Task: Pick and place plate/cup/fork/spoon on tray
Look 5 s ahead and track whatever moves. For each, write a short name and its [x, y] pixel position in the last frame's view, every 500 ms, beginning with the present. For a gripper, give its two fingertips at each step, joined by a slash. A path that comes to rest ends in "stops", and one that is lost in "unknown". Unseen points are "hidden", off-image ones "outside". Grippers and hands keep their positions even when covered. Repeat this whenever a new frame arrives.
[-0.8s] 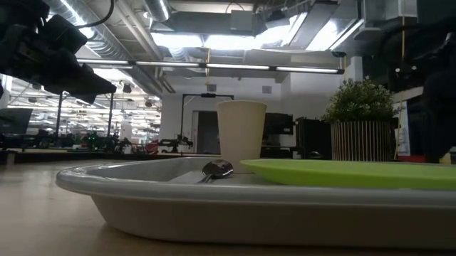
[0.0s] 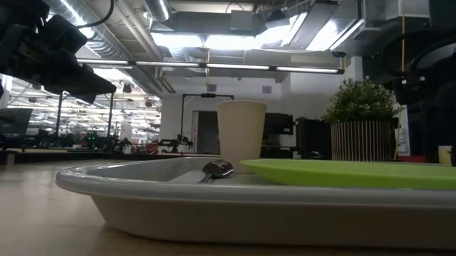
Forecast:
robot's right gripper: outside outside outside outside [410, 45]/[407, 47] [407, 56]/[403, 58] [372, 75]/[370, 77] [369, 64]/[367, 65] [384, 55]/[382, 56] [386, 43]/[384, 44] [386, 42]/[384, 44]

